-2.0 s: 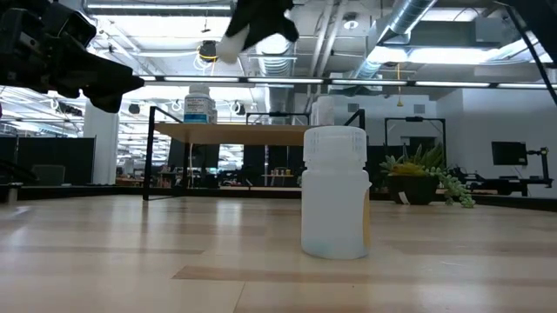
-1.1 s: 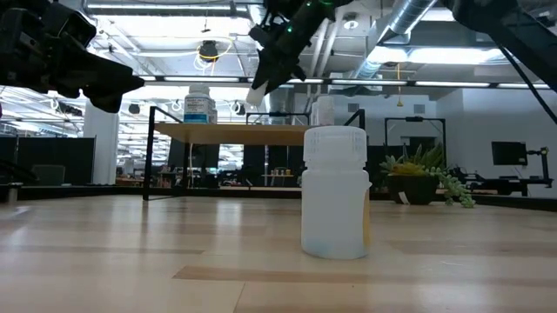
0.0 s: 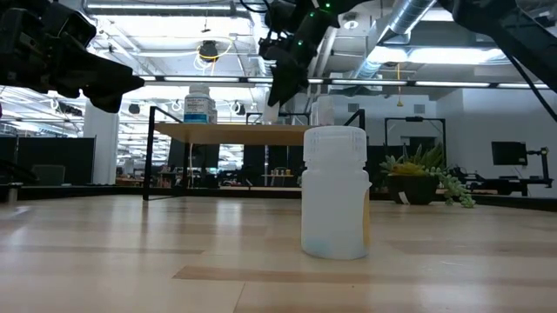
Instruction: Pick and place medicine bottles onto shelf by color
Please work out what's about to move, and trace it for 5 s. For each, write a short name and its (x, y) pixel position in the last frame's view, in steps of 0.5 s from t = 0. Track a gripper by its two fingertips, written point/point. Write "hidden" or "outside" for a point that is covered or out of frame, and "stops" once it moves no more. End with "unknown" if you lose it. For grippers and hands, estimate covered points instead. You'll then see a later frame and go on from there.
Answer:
robot's right gripper: (269, 104)/(273, 107) (262, 99)/(266, 103) (264, 103)/(268, 106) (266, 114)/(271, 117) (264, 115)/(271, 118) (263, 110)/(272, 114) (268, 63)/(278, 72) outside/(303, 17) outside/(335, 7) (372, 37)/(363, 50) (412, 84)/(399, 85)

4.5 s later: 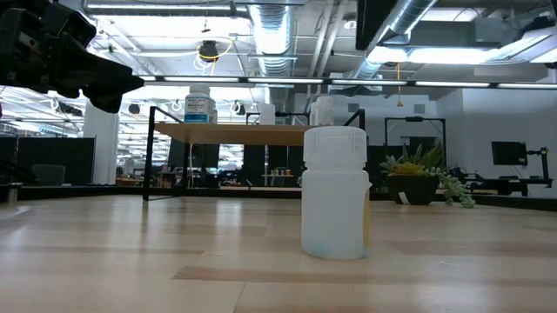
robot's right gripper: (372, 37)/(363, 50) (412, 84)/(399, 85) (384, 60)/(376, 69) (348, 28)/(340, 50) outside/(301, 29) (383, 73)/(372, 83) (384, 123)/(373, 123) (360, 159)/(354, 156) (334, 167)/(331, 167) (326, 201)/(325, 196) (331, 198)/(329, 193)

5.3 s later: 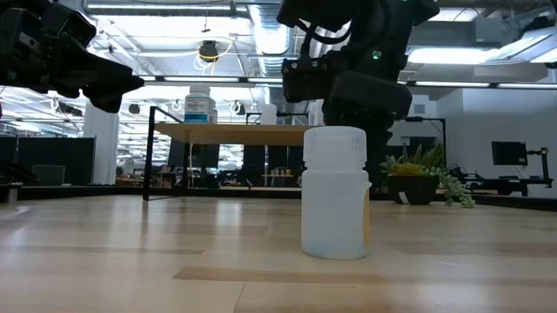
small white bottle: hidden hidden (246, 67) (251, 53) (241, 33) (244, 57) (259, 88) (268, 103) (268, 111) stops
robot's right gripper: (330, 198)/(329, 194) (295, 147)/(294, 149) (232, 49)/(237, 55) (248, 53)/(253, 56) (237, 20)/(243, 24) (228, 53)/(234, 56) (258, 86)/(264, 89) (258, 101)/(265, 104) (262, 110)/(269, 113) (263, 111)/(270, 113) (265, 112)/(273, 115)

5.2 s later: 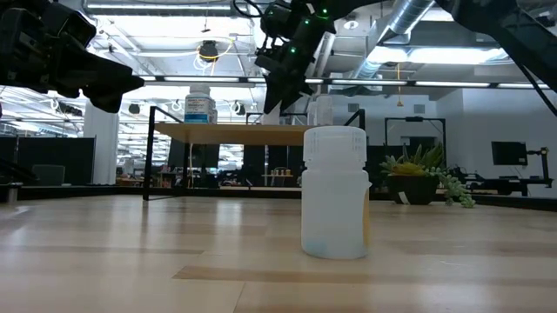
robot's right gripper: (264, 111)/(272, 114) (261, 110)/(271, 114) (262, 108)/(271, 112) (264, 80)/(275, 86) (310, 50)/(313, 63) (322, 1)/(316, 26) (356, 16)/(340, 47) (338, 22)/(330, 56) (358, 62)/(341, 95) (347, 63)/(337, 93) (362, 162)/(350, 160)

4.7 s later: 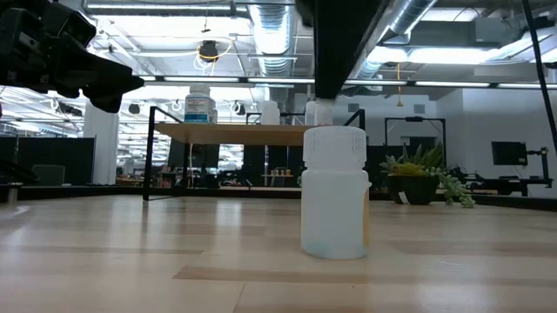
white bottle with orange label: (335, 192) (335, 191) (332, 192) (327, 182) (300, 137) (266, 91) (263, 91) (269, 98) (275, 105) stops
robot's right gripper: (339, 77)/(332, 102) (351, 163)/(343, 161) (330, 160)/(326, 161) (334, 160)/(330, 161) (293, 103)/(288, 110) (271, 70)/(273, 76) (262, 83)/(266, 86) (271, 91)/(275, 94) (272, 95)/(276, 97) (271, 94)/(275, 98) (260, 89)/(266, 92)

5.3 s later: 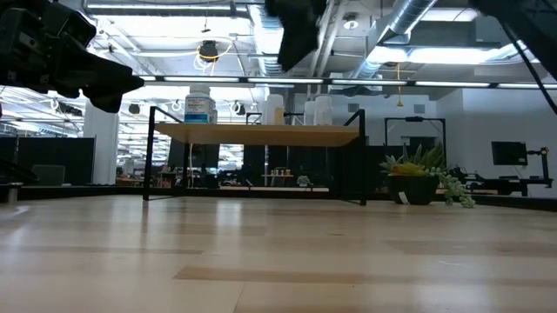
robot's right gripper: (276, 66)/(281, 72) (323, 40)/(323, 50) (363, 76)/(362, 87) (399, 92)/(397, 101) (423, 103)/(420, 110) (427, 108)/(423, 115) stops

